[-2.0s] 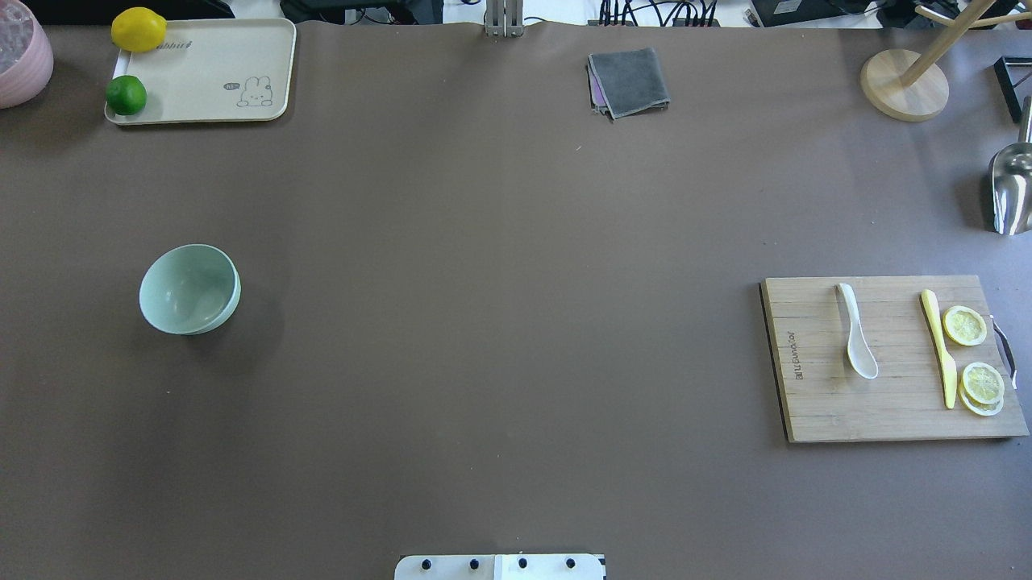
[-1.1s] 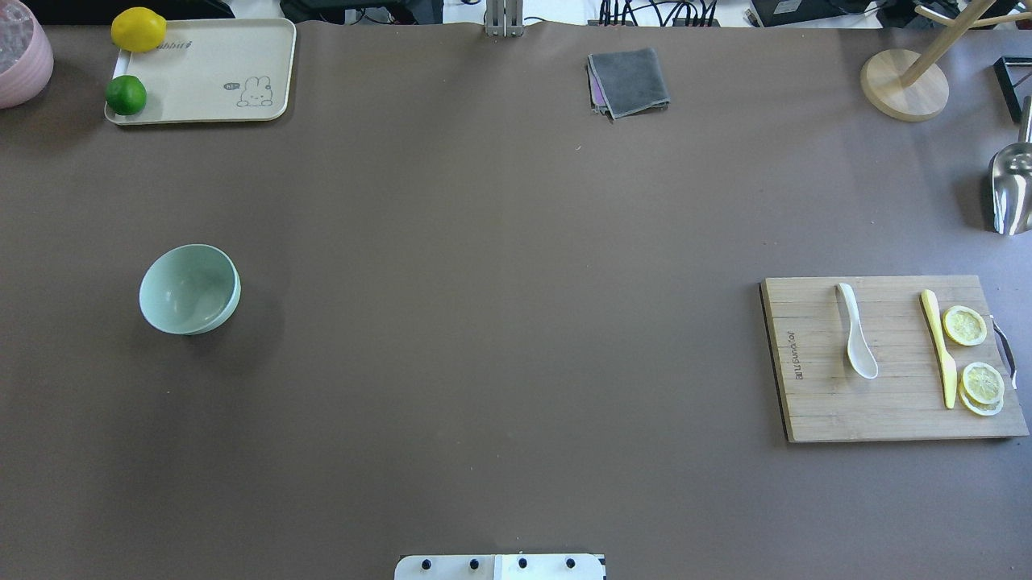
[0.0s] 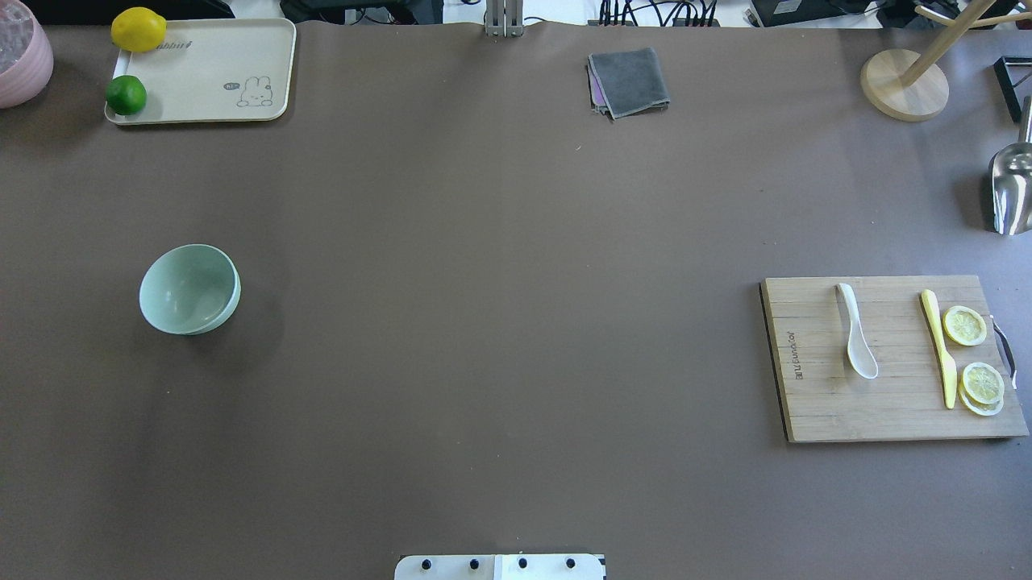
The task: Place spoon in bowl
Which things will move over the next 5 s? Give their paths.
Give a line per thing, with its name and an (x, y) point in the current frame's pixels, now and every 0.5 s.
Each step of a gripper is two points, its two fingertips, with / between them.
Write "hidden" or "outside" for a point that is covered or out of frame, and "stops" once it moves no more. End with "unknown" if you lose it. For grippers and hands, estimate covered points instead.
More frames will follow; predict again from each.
mint green bowl: (190, 290) (190, 290) (190, 290) (190, 290) (190, 290) (190, 290) (190, 290) (190, 290) (198, 285) (241, 276) (346, 279)
robot's left gripper: outside outside outside outside outside/(3, 196) (56, 228)/(112, 236) (110, 261)/(162, 271) (130, 275)/(174, 285) (156, 281)/(165, 283) (203, 260)/(205, 260) (335, 247)/(337, 247)
robot's right gripper: outside outside outside outside (1006, 224)/outside (939, 236)/(985, 225) (903, 241)/(949, 234) (891, 238)/(937, 231) (889, 238)/(934, 231) (875, 236)/(922, 233) (845, 259)/(895, 261)

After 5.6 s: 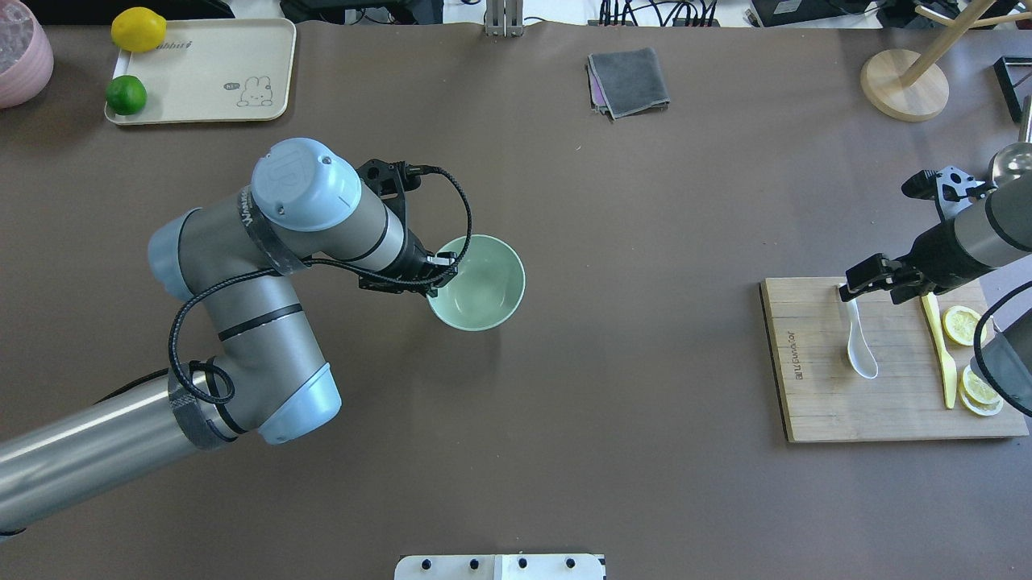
mint green bowl: (476, 282) (482, 297) (485, 307) (488, 317) stops
white ceramic spoon: (858, 333) (858, 333) (858, 333) (858, 333) (843, 326) (696, 290) (577, 296) (521, 309) (507, 314) (501, 308) (501, 308)
robot's left gripper: (431, 290)/(433, 290) (440, 311)/(442, 311) (444, 319)/(446, 319) (445, 321)/(450, 321) (414, 317)/(464, 312) (302, 298)/(361, 299) (156, 246)/(215, 255) (121, 233)/(179, 246) (119, 233)/(176, 246) (51, 211)/(110, 228) outside
robot's right gripper: (842, 295)/(890, 297) (839, 305)/(886, 306) (832, 316)/(878, 316) (837, 321)/(864, 321) (828, 313)/(838, 313) (696, 269)/(706, 271) (572, 272)/(583, 276) (514, 282)/(525, 287) (514, 270)/(549, 285) (688, 223)/(749, 239) (955, 205)/(1016, 203)

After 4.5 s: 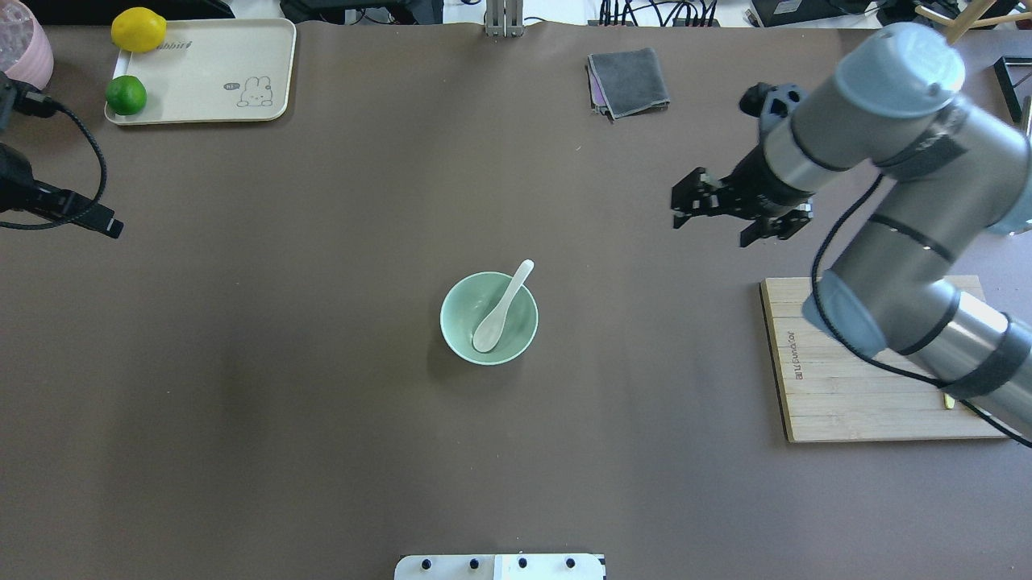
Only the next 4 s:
robot's left gripper: (54, 212)/(112, 229) outside outside outside outside outside outside outside outside
robot's right gripper: (683, 224)/(744, 240) (951, 205)/(1012, 203) outside outside stops

